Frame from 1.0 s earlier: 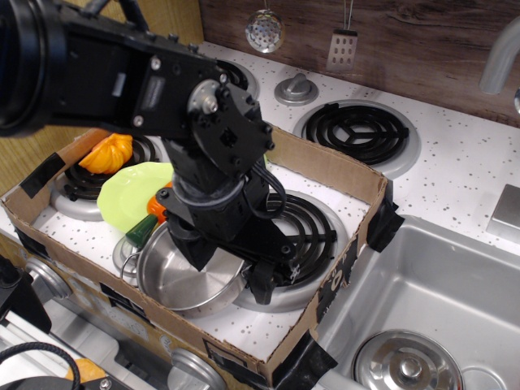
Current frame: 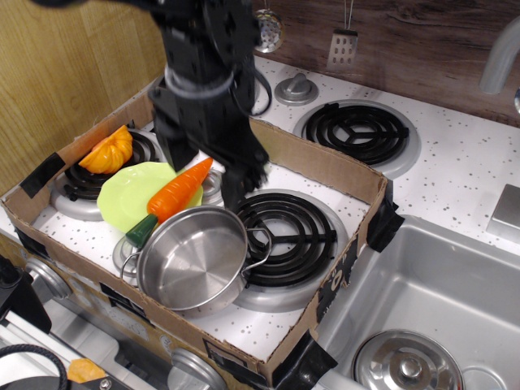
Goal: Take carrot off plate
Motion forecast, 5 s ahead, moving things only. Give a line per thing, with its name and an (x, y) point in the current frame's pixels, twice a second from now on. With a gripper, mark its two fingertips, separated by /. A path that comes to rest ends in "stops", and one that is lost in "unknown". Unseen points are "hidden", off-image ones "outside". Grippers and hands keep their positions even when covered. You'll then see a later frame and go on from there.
orange toy carrot with green stem: (171, 201) (171, 201) (171, 201) (171, 201) (164, 197) (149, 188) (158, 136) (244, 157) (318, 185) (326, 217) (325, 228)
black robot gripper: (178, 171)/(232, 206) (156, 137)/(205, 169) (132, 157)/(184, 183) (134, 181)/(185, 201) (140, 186)/(185, 204) (137, 179)/(172, 194) (153, 130)/(184, 146) (231, 150)/(270, 167) (302, 176)/(344, 194) (311, 206)/(353, 224) (305, 206)/(353, 228)

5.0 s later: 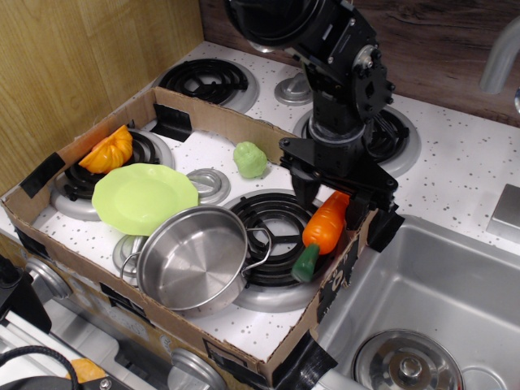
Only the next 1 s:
black robot gripper: (305, 206)/(353, 228) (310, 166)/(371, 196) (299, 136)/(366, 170)

